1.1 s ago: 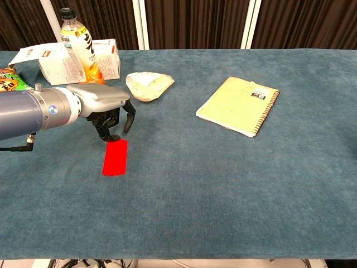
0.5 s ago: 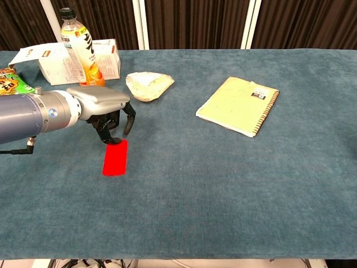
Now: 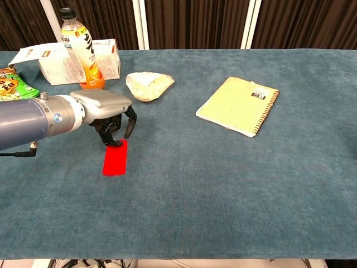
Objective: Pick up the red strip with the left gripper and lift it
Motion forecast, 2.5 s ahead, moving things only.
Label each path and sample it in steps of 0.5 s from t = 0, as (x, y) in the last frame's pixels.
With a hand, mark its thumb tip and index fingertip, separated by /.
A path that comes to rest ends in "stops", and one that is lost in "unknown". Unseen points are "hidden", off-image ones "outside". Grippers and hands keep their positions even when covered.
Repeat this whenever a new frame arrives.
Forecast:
red strip: (115, 157) (115, 157) (115, 157) (115, 157) (108, 149) (114, 122)
left robot hand: (121, 143)/(126, 137) (122, 145)/(127, 140) (122, 145)/(125, 141) (117, 141)/(120, 139) (103, 131)/(106, 128) (105, 104)/(108, 101)

